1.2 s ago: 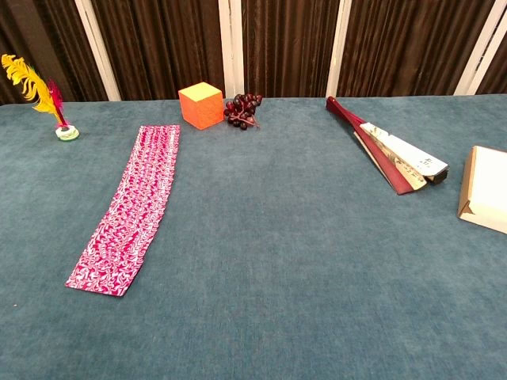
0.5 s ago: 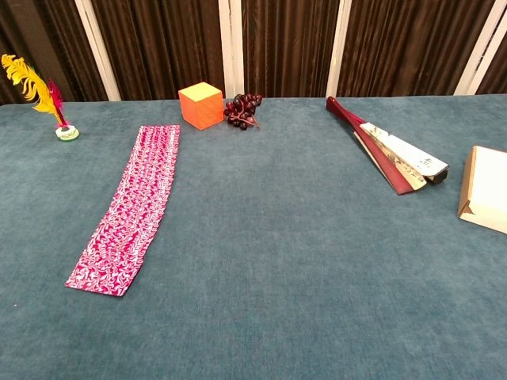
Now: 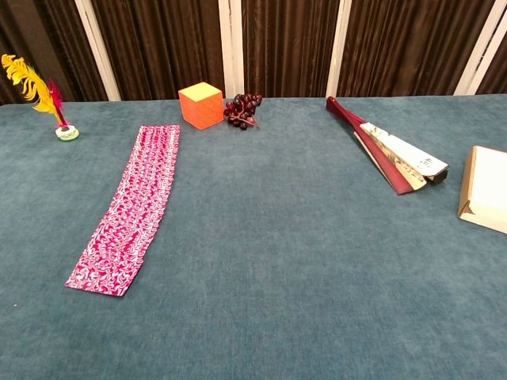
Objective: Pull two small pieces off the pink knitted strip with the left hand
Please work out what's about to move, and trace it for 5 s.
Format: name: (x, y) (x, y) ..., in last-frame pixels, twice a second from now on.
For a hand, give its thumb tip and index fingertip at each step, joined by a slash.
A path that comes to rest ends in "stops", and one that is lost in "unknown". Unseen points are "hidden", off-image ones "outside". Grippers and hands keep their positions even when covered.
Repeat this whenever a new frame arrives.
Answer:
pink patterned card: (102, 275) (102, 275) (102, 275) (102, 275) (92, 277) (45, 278) (13, 272) (2, 269) (2, 269) hidden (2, 269)
pink patterned card: (106, 267) (106, 267) (106, 267) (106, 267) (98, 268) (97, 267) (97, 267) (97, 267) (97, 267) (100, 268) (93, 287)
left robot hand: outside (0, 226)/(9, 181) (23, 292)/(94, 256) (36, 306)/(105, 274) (26, 311)/(96, 279) (0, 315)/(48, 282) outside outside (14, 279)/(71, 245) (35, 298)/(102, 269) (19, 322)/(94, 288)

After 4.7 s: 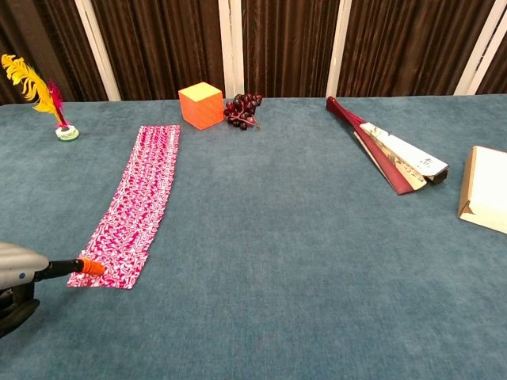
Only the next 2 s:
pink patterned card: (103, 269) (87, 298) (74, 335) (67, 356) (67, 356)
left robot hand: (38, 302)/(105, 270) (7, 336)/(87, 301) (3, 363)/(73, 330) (0, 315)/(43, 279) (0, 218)/(10, 177)

